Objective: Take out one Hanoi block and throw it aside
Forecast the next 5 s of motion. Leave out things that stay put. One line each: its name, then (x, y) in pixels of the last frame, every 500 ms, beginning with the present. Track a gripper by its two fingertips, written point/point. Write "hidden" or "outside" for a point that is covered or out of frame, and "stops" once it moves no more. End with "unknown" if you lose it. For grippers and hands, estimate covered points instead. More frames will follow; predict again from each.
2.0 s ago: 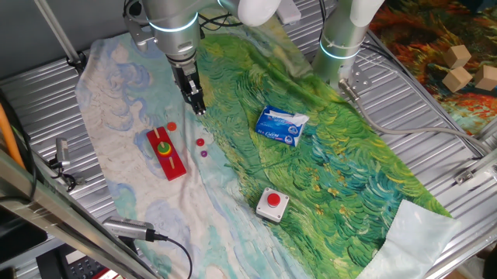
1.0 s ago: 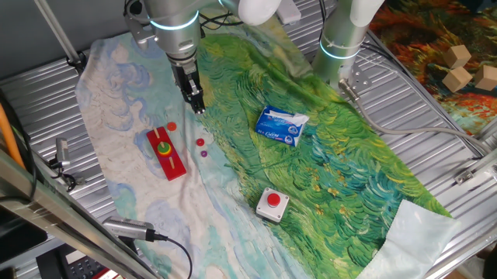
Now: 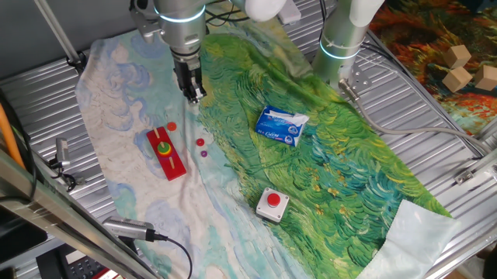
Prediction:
gripper: (192, 106)/(192, 106) (192, 106)/(192, 106) (175, 114)/(175, 114) (168, 122)/(168, 122) (169, 121)/(169, 121) (170, 118)/(170, 118) (159, 125)/(159, 125) (160, 121)/(160, 121) (148, 111)/(148, 111) (145, 101)/(145, 101) (145, 114)/(145, 114)

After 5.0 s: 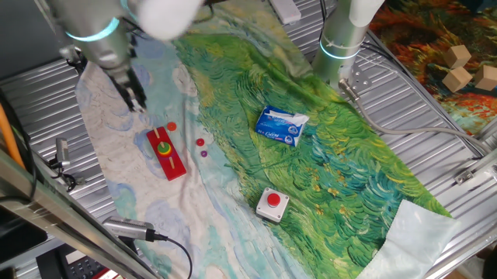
gripper: (147, 116)/(147, 116) (154, 133)/(154, 133) (153, 126)/(153, 126) (152, 118)/(152, 118) (156, 125)/(156, 125) (160, 130)/(160, 130) (161, 132)/(161, 132) stops

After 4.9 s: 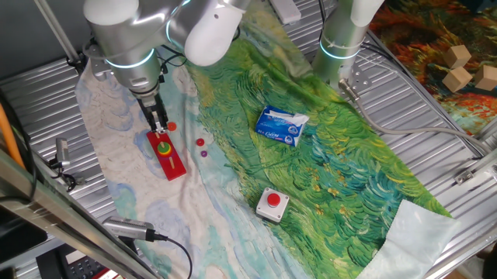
gripper: (163, 133)/(163, 133) (163, 133)/(163, 133) (163, 133)/(163, 133) (164, 132)/(164, 132) (164, 132)/(164, 132) (163, 136)/(163, 136) (163, 138)/(163, 138) (164, 141)/(164, 141) (163, 143)/(163, 143) (164, 143)/(164, 142) (165, 148)/(162, 138)

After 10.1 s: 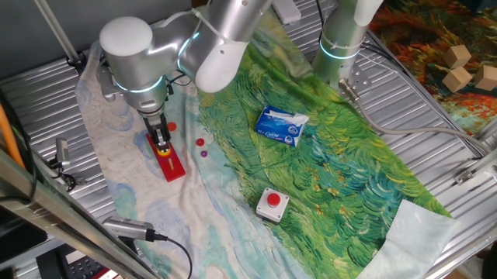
green Hanoi disk: (163, 146) (162, 143) (162, 142) (175, 145) (183, 153) stops
gripper: (165, 151)/(163, 142) (164, 147)/(161, 139) (166, 144)/(163, 136) (180, 148)/(178, 140) (186, 158)/(184, 149) (186, 157)/(185, 149) (188, 154)/(186, 146) stops

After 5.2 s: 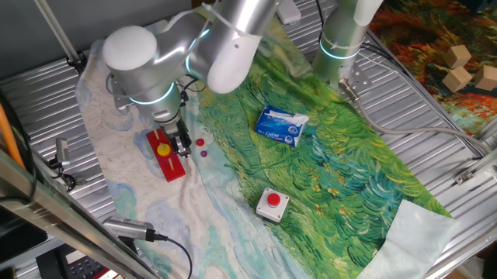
green Hanoi disk: (185, 153) (189, 151) (201, 150) (205, 155) (210, 162) stops
gripper: (188, 154)/(185, 146) (189, 153)/(187, 144) (198, 150)/(196, 142) (211, 159)/(208, 151) (213, 164)/(210, 155) (213, 164)/(210, 155) (214, 168)/(209, 151) (214, 165)/(210, 153) (213, 164)/(210, 155) (212, 159)/(212, 159) (212, 159)/(212, 159)

